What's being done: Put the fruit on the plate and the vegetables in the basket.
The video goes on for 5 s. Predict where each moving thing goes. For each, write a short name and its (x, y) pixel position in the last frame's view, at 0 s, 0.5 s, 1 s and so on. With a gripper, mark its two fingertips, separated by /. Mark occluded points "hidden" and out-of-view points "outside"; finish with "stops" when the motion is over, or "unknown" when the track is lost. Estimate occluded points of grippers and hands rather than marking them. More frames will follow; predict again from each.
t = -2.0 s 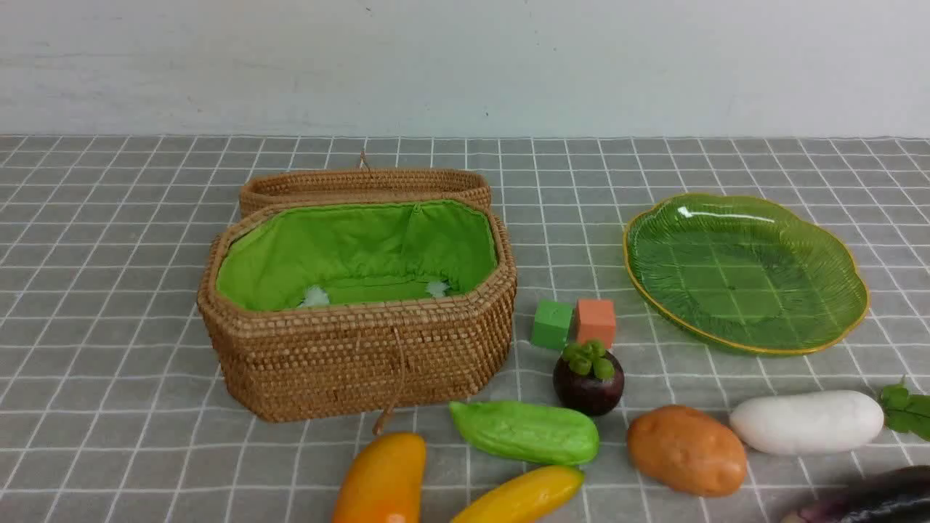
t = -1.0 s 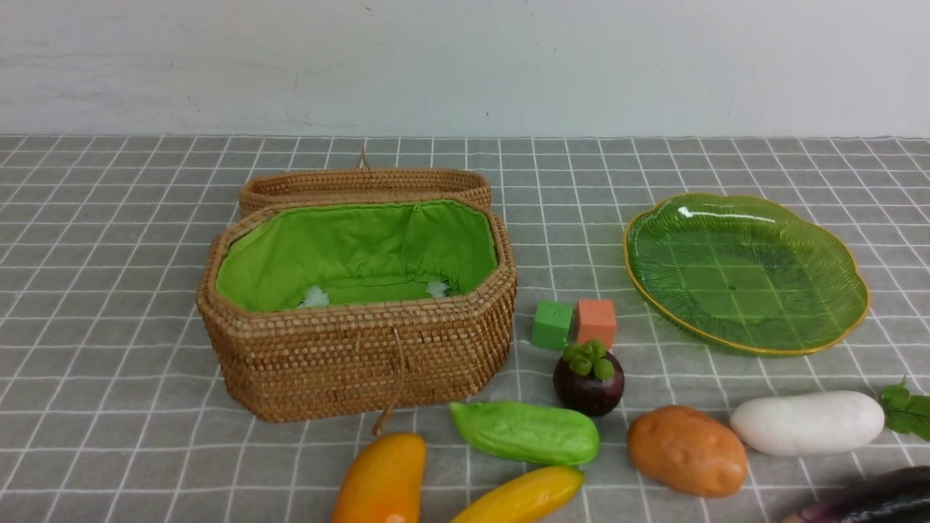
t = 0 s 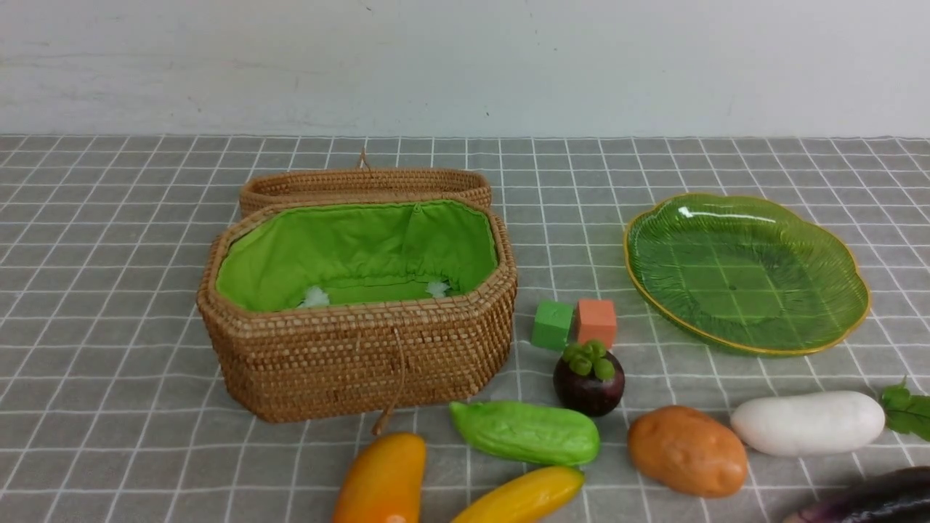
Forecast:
orange mango: (379, 488) (379, 488) (375, 488) (355, 490) (349, 435) (411, 164) (607, 184) (699, 264) (709, 279) stops
robot's left gripper: outside (72, 477)/(111, 463) (281, 489)/(364, 502) (332, 503)/(398, 505) (312, 514)/outside (399, 185)/(466, 182) (585, 136)/(645, 136) (691, 272)/(749, 267) (671, 279)/(738, 272) (699, 225)/(762, 244) (436, 152)/(496, 212)

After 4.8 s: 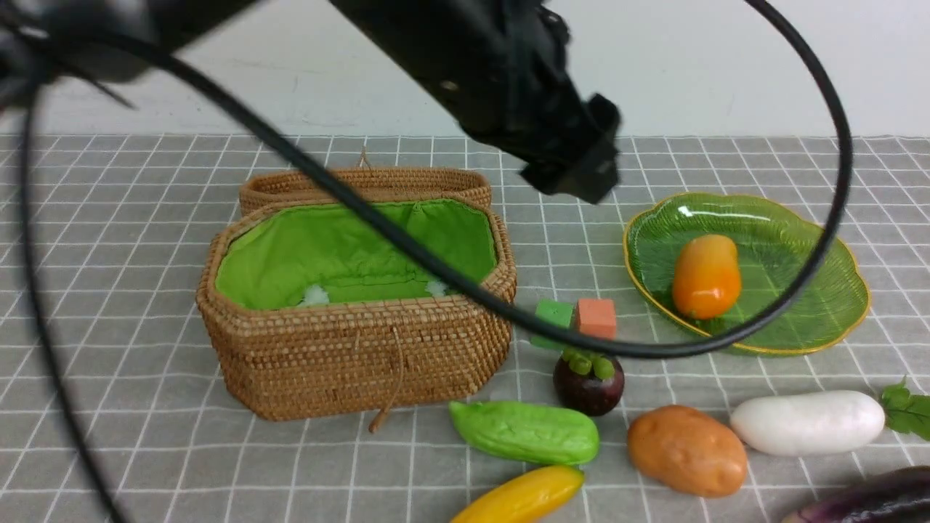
orange mango: (706, 276) (705, 276) (700, 275) (700, 275) (700, 275) (704, 277) (712, 272) (725, 266) stops
yellow banana: (497, 510) (497, 510) (497, 510) (500, 514) (654, 244) (701, 249) (694, 285) (704, 296) stops
robot's left gripper: (559, 148)/(618, 191) (386, 431)/(438, 492) (450, 513)/outside outside (623, 232)/(663, 249) (691, 226)/(725, 228) (678, 234)/(740, 234) (654, 167)/(715, 183) (394, 193)/(437, 222) (513, 386)/(551, 433) (546, 388)/(555, 462)

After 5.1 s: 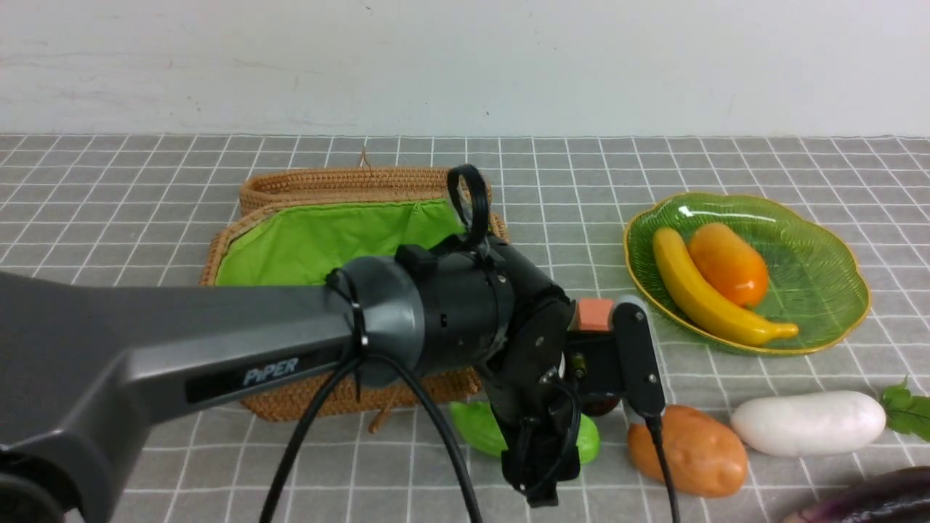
green gourd: (526, 433) (458, 308) (368, 206) (350, 253) (371, 302) stops
robot's left gripper: (546, 401)/(554, 471) (521, 390)/(527, 446) (293, 120)/(320, 173) (335, 203)/(371, 266) outside outside outside outside outside outside outside

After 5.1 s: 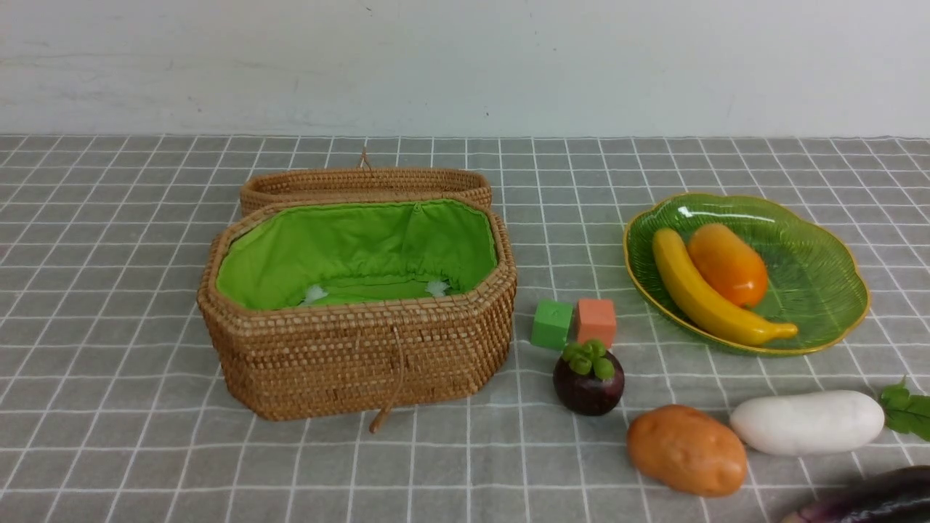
brown potato: (687, 450) (687, 450) (687, 450) (687, 450) (687, 450) (689, 442) (580, 185) (506, 227) (432, 270) (421, 290) (418, 293)
robot's right gripper: outside outside outside (831, 356)/(860, 345) (662, 429)/(705, 372) (667, 464)/(705, 416) (561, 200)/(612, 168) (418, 237)/(464, 212) (416, 227)/(470, 201) (633, 191)/(686, 172) (558, 370)/(605, 342)

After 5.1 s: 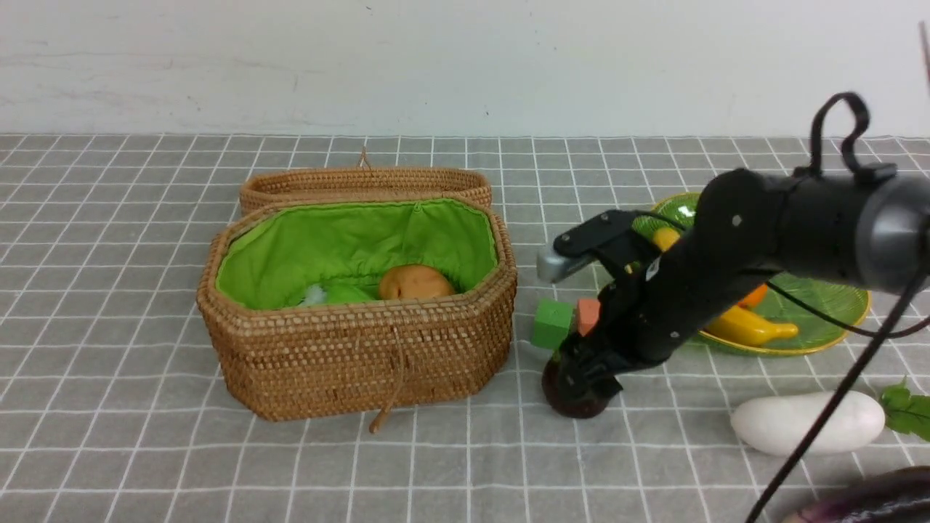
dark purple mangosteen: (578, 384) (563, 366) (548, 349) (548, 350) (604, 307) (674, 252) (744, 198) (811, 268) (803, 284) stops
robot's right gripper: (563, 390)/(606, 357) (586, 387)/(609, 364) (633, 312)/(650, 303) (532, 351)/(582, 327) (548, 365)/(587, 342) (573, 202)/(616, 191) (686, 174)/(729, 152) (788, 269)/(838, 271) (786, 274)/(846, 278) (807, 387)/(825, 333) (803, 436)/(810, 379)

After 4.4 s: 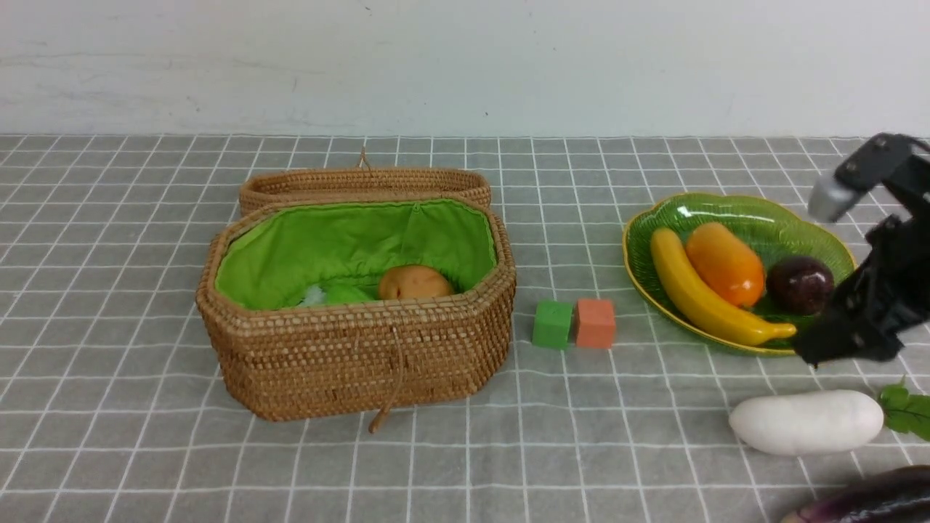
white radish with leaves: (812, 421) (809, 421) (805, 421) (736, 360) (527, 193) (393, 187) (364, 267) (353, 295) stops
purple eggplant: (876, 501) (873, 503) (869, 505) (862, 501) (862, 501) (862, 501) (862, 501) (862, 501) (862, 501) (795, 376) (359, 105)
robot's right gripper: (800, 343)/(835, 302) (813, 426)/(821, 366) (790, 451)/(798, 402) (720, 400)/(728, 349) (488, 140)/(519, 102) (348, 211)/(380, 174) (448, 229)/(489, 178) (787, 388)/(811, 327) outside/(834, 457) (762, 408)/(772, 377) (318, 92)/(345, 69)

